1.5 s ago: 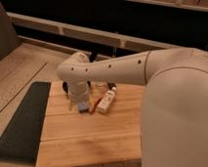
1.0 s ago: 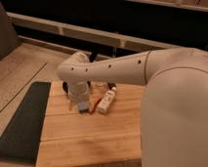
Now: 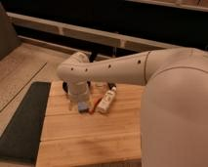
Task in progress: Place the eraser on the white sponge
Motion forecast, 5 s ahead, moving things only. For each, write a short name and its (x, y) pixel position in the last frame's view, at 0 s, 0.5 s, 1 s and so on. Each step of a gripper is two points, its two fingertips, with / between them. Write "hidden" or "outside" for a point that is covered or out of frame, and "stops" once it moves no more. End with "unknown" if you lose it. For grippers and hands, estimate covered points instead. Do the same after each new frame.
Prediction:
robot's right gripper: (72, 111)/(92, 108) (68, 91)/(89, 89) (80, 72)/(99, 75) (88, 70)/(106, 71) (101, 65)/(118, 64) (101, 65)/(119, 64) (116, 69)/(132, 68) (115, 74)/(130, 74) (110, 76)/(124, 75) (107, 77)/(121, 76) (106, 80)/(120, 78)

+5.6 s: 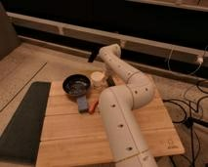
black eraser: (110, 83) (111, 83) (112, 83) (117, 79) (121, 70) (120, 65) (118, 63) (115, 62) (108, 75) (104, 83) (97, 85)
robot's right gripper: (103, 83)/(117, 81) (103, 86)/(117, 83) (109, 86)/(115, 85) (119, 80)/(120, 79) (122, 67)/(124, 67) (122, 66)/(123, 66) (119, 65)/(121, 64) (113, 64)/(114, 64) (104, 76)/(106, 75) (103, 84)/(104, 83) (95, 84)/(96, 84)

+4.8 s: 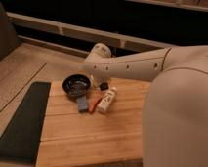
black eraser: (103, 84) (86, 87) (85, 93) (84, 97) (83, 98) (81, 103) (81, 106) (82, 107) (83, 106) (84, 105) (84, 105)
robot's right gripper: (103, 84)/(104, 83) (85, 88)/(86, 87) (85, 95)/(86, 94) (83, 97)/(84, 97) (83, 98)/(84, 97) (80, 104)/(81, 103) (81, 108)/(82, 107) (82, 107)/(83, 107) (83, 106)/(84, 105) (84, 106)/(87, 104) (77, 110)/(90, 102)

